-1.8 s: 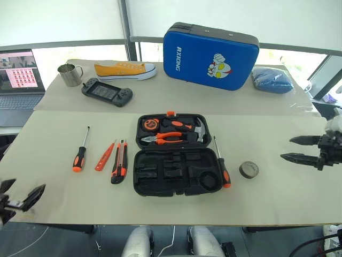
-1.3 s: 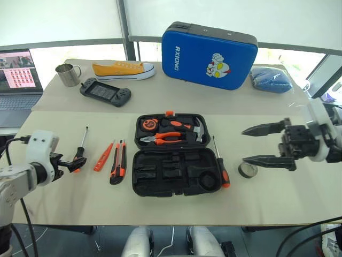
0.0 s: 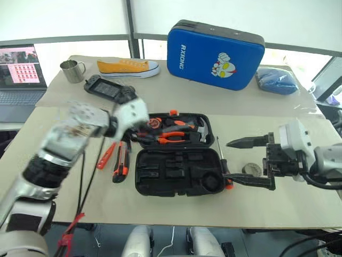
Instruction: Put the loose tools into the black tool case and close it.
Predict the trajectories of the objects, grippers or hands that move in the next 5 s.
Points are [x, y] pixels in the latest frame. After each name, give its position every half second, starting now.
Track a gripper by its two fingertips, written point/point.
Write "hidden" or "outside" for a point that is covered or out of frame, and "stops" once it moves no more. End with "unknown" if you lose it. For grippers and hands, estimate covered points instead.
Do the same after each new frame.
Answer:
small black and orange screwdriver: [150, 138] [168, 147] [167, 149] [167, 150] [168, 150] [169, 151] [171, 151] stops
left gripper: [151, 134]/[149, 140] [165, 147]/[162, 153] [167, 148]/[164, 153] [169, 148]/[166, 154] [171, 147]/[168, 153] [172, 148]/[170, 153] [174, 148]/[172, 154] [175, 146]/[173, 151] [176, 142]/[174, 147] [178, 143]/[176, 148] [179, 150]/[177, 154]
right gripper: [226, 145]/[222, 176] [230, 147]/[225, 177] [233, 146]/[225, 176] [235, 146]/[226, 175] [237, 145]/[227, 174] [236, 143]/[226, 170] [234, 141]/[223, 168] [233, 142]/[222, 167] [229, 143]/[219, 168] [228, 145]/[217, 169] [228, 145]/[217, 169]

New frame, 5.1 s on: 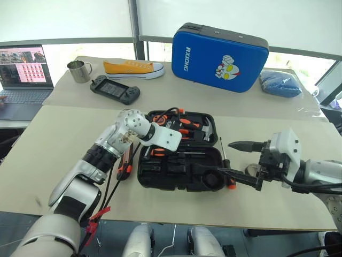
small black and orange screwdriver: [172, 153] [168, 153] [169, 153] [168, 153] [167, 153] [164, 153] stops
large black and orange screwdriver: [227, 167] [224, 167] [225, 167] [224, 167] [225, 162] [232, 142] [222, 133] [196, 152] [184, 158] stops
black tool case: [180, 152] [177, 152] [178, 152] [177, 152] [176, 152] [173, 152] stops
left gripper: [179, 152]/[177, 155] [115, 142]/[125, 156] [113, 141]/[119, 167] [134, 143]/[134, 173] [147, 143]/[144, 174] [144, 141]/[143, 171] [135, 141]/[136, 172] [129, 145]/[130, 176] [127, 145]/[129, 176] [128, 142]/[131, 173] [129, 140]/[131, 171]
right gripper: [228, 145]/[216, 169] [219, 142]/[212, 169] [231, 151]/[222, 176] [235, 164]/[223, 183] [236, 170]/[222, 183] [245, 151]/[235, 160] [236, 137]/[230, 147] [208, 149]/[209, 159] [197, 154]/[200, 163] [195, 151]/[196, 166] [185, 149]/[186, 165]

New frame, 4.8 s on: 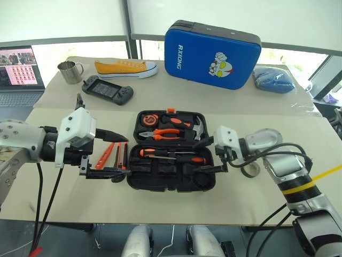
orange voltage tester pen: [105, 156] [105, 156] [105, 156] [105, 156] [105, 156] [104, 157] [100, 159] [107, 155] [107, 151] [110, 140] [129, 130]
left gripper: [129, 140]/[131, 171] [129, 140]/[131, 171] [128, 140]/[130, 171] [129, 140]/[131, 170] [132, 140]/[134, 169] [121, 146]/[126, 173] [70, 166]/[88, 182] [75, 154]/[92, 167] [96, 151]/[103, 157] [109, 138]/[112, 143] [127, 127]/[129, 134]
right gripper: [192, 147]/[193, 170] [175, 153]/[175, 158] [173, 154]/[173, 157] [169, 154]/[169, 157] [169, 153]/[169, 156] [180, 147]/[181, 156] [206, 135]/[208, 164] [203, 140]/[204, 172] [201, 147]/[199, 180] [204, 153]/[200, 186] [210, 160]/[207, 193]

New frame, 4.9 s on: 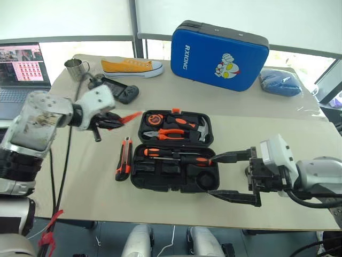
orange voltage tester pen: [121, 121] [160, 167] [158, 163] [154, 164] stops
left gripper: [121, 117]/[123, 125] [153, 164]/[152, 170] [152, 161]/[150, 167] [148, 162]/[146, 168] [146, 161]/[144, 170] [146, 154]/[146, 162] [148, 157]/[148, 161] [150, 160]/[149, 163] [150, 161]/[149, 164] [146, 160]/[145, 162] [145, 158]/[144, 161]
right gripper: [210, 159]/[207, 192] [212, 163]/[209, 197] [212, 162]/[207, 195] [209, 160]/[204, 192] [207, 158]/[201, 189] [207, 158]/[201, 188] [209, 157]/[203, 186] [210, 156]/[203, 184] [211, 155]/[204, 183] [213, 155]/[205, 182] [213, 154]/[205, 180]

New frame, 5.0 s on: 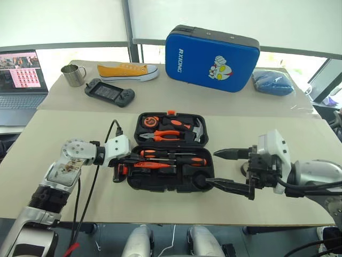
orange and black utility knife: [121, 161] [121, 161] [121, 161] [121, 161] [120, 161] [115, 157] [118, 147] [154, 162] [162, 177] [165, 179] [164, 179]
left gripper: [145, 158]/[144, 161] [134, 156]/[136, 159] [122, 154]/[128, 158] [117, 150]/[127, 156] [118, 151]/[130, 155] [116, 149]/[126, 153] [123, 139]/[128, 147] [161, 155]/[158, 167] [168, 171]/[166, 181] [171, 173]/[170, 183] [168, 173]/[167, 180]
right gripper: [213, 154]/[205, 180] [207, 154]/[200, 181] [201, 154]/[195, 182] [196, 154]/[191, 182] [198, 152]/[192, 179] [201, 153]/[193, 179] [207, 159]/[200, 186] [209, 165]/[202, 194] [210, 165]/[201, 193] [211, 164]/[201, 191] [212, 164]/[202, 191]

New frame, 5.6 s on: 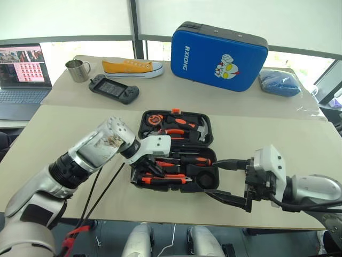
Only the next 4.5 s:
roll of black tape: hidden hidden hidden [253, 171] [254, 172] [246, 166] [227, 162] [212, 176] [206, 181] [206, 181]
left gripper: [165, 172]/[163, 176] [156, 157]/[156, 169] [148, 137]/[149, 157] [148, 126]/[147, 154] [159, 126]/[158, 155] [163, 124]/[165, 155] [162, 133]/[163, 164] [162, 137]/[162, 169] [155, 138]/[157, 165] [127, 140]/[133, 150]
right gripper: [213, 164]/[204, 191] [246, 174]/[234, 198] [287, 186]/[271, 205] [300, 181]/[284, 199] [259, 170]/[248, 184] [242, 167]/[235, 173] [224, 162]/[220, 170] [209, 170]/[207, 188] [210, 165]/[209, 188] [231, 146]/[226, 153]

